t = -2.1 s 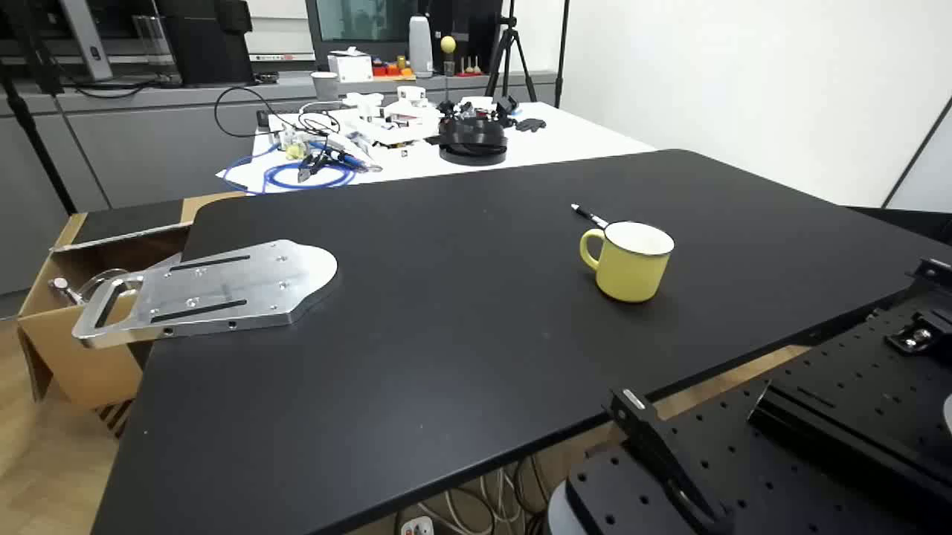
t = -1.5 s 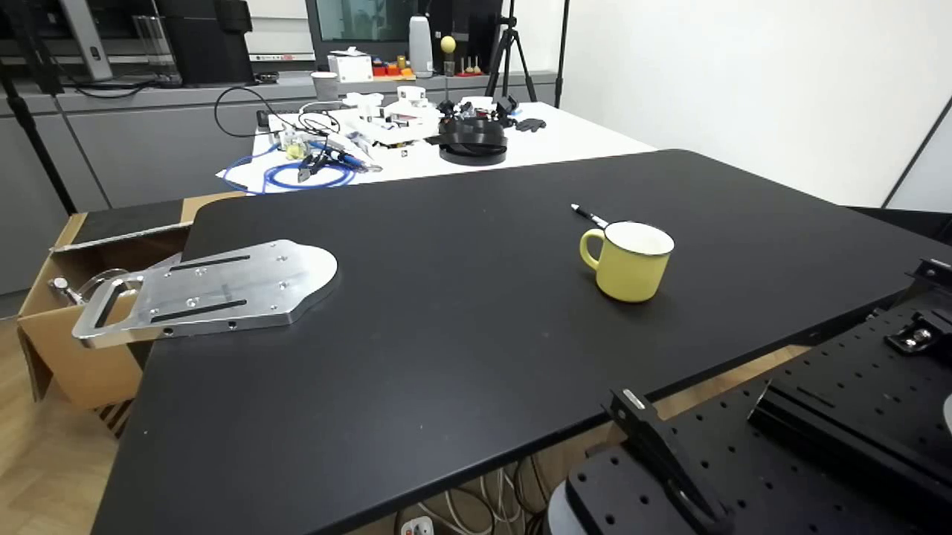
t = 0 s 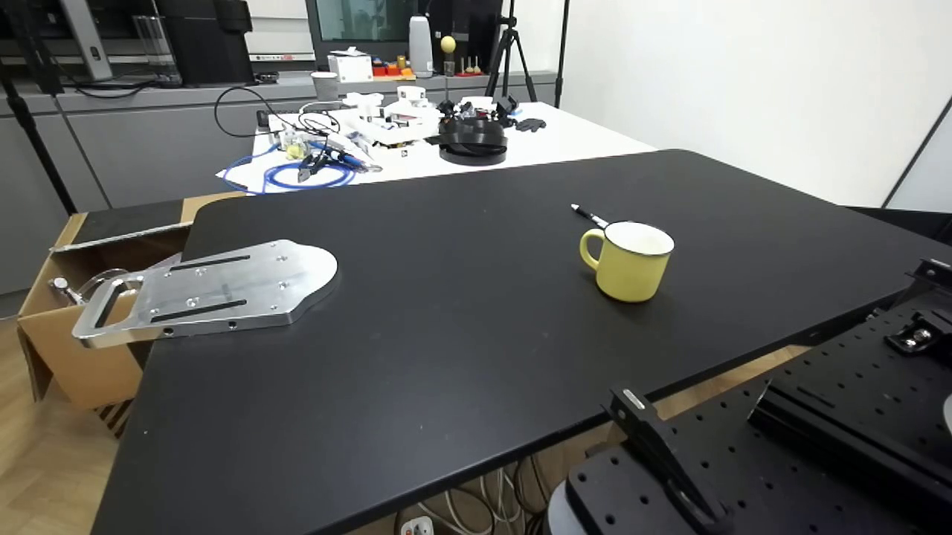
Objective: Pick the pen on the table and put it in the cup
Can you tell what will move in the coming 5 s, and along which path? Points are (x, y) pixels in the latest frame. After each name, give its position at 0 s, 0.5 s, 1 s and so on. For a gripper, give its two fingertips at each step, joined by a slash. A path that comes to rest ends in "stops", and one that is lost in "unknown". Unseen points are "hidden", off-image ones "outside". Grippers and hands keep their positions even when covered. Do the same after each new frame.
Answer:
gripper: outside outside (623, 39)/(581, 39) (580, 68)/(543, 65) (588, 114)/(553, 114) (609, 158)/(574, 162) (619, 179)/(585, 184) (618, 180)/(584, 184) (618, 180)/(584, 185) (612, 188)/(579, 195) (608, 198)/(576, 206)

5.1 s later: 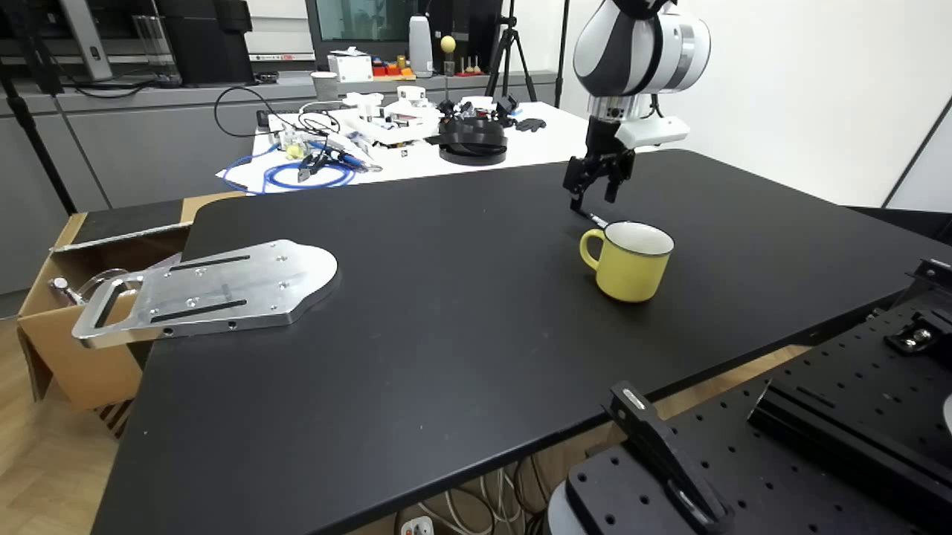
black and white pen: (597, 220) (597, 220) (597, 220) (597, 220) (620, 215) (648, 202) (654, 177) (653, 155) (654, 145) (654, 146) (660, 157)
gripper: (607, 201)/(576, 209) (606, 207)/(575, 216) (596, 216)/(580, 221) (589, 216)/(585, 217) (613, 214)/(608, 215) (645, 212)/(639, 212) (647, 192)/(641, 192) (646, 172)/(640, 171) (648, 165)/(642, 164) (646, 169)/(639, 168) (653, 180)/(646, 180)

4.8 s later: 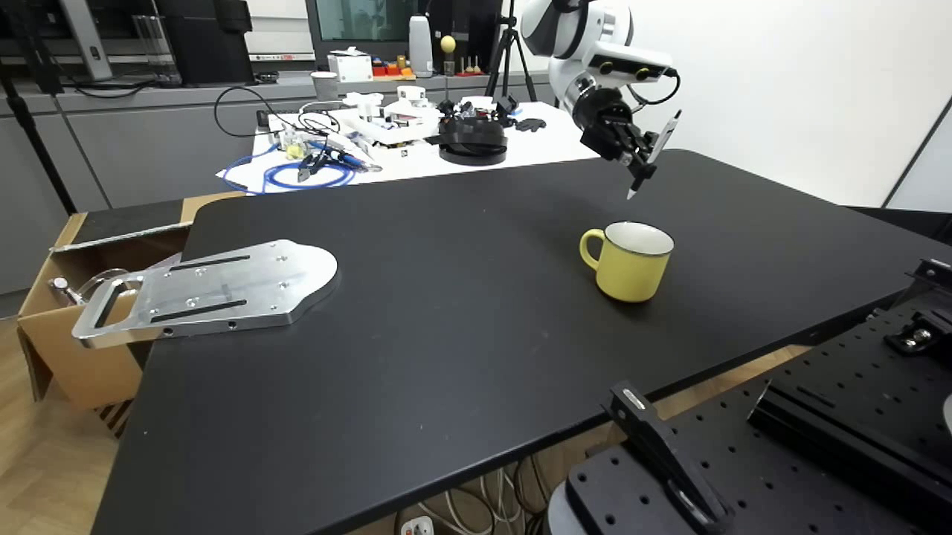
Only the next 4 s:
black and white pen: (654, 153) (668, 163) (669, 176) (668, 190) (661, 206) (652, 232) (646, 255) stops
gripper: (649, 176)/(642, 176) (664, 186)/(657, 186) (674, 192)/(668, 192) (666, 208)/(660, 208) (654, 227)/(648, 227) (659, 229)/(639, 230) (665, 223)/(625, 224) (662, 199)/(619, 197) (665, 184)/(623, 180)

